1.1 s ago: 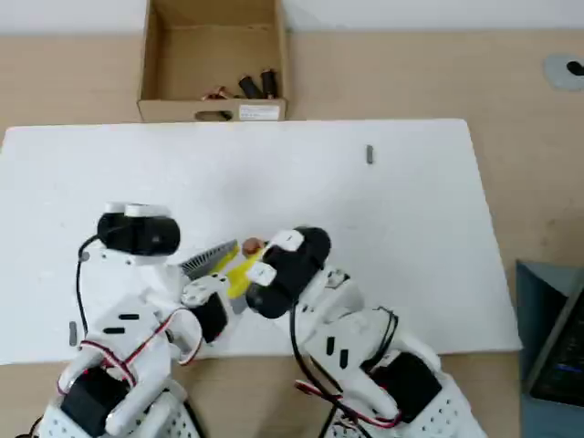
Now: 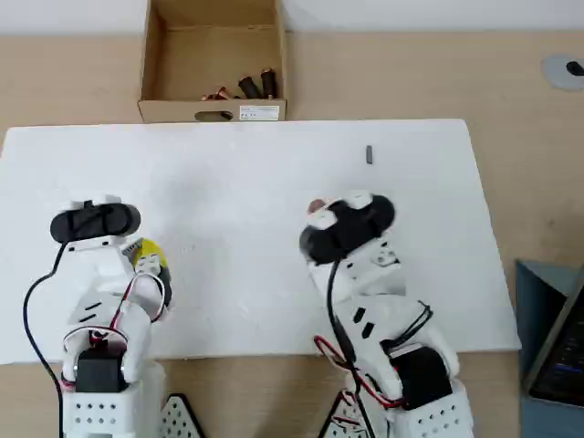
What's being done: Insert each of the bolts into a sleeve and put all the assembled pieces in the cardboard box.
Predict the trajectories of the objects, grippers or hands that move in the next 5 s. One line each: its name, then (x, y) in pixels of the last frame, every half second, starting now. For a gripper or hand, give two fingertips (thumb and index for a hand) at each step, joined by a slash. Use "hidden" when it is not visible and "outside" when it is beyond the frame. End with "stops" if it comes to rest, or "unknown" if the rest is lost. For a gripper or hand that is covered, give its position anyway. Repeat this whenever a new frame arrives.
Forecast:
copper bolt with black sleeve: (318, 213) hidden (283, 56) (268, 32) hidden hidden hidden hidden (260, 87) stops
left gripper: (113, 232)/(133, 233) (118, 242)/(129, 243) stops
right gripper: (315, 224)/(329, 214) (312, 151)/(327, 143) (284, 78)/(300, 72) (262, 39)/(276, 33) (244, 53)/(257, 46) (242, 67)/(255, 60) (242, 62)/(264, 50) (260, 41)/(284, 30) (312, 26)/(339, 18) (398, 44)/(430, 41) (440, 100)/(469, 102)

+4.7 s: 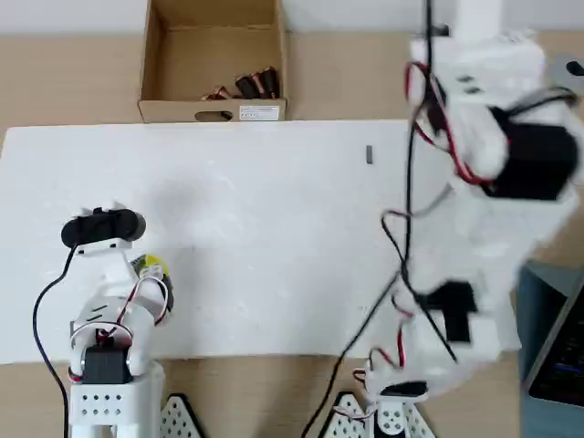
right gripper: (442, 59)/(476, 59) (439, 128)/(465, 130) (419, 164)/(440, 166) (394, 193)/(413, 193) (375, 219)/(390, 218) (376, 227)/(387, 225) stops
human hand: outside outside outside outside outside outside outside outside outside (557, 435)/(560, 381) (573, 436)/(565, 391)

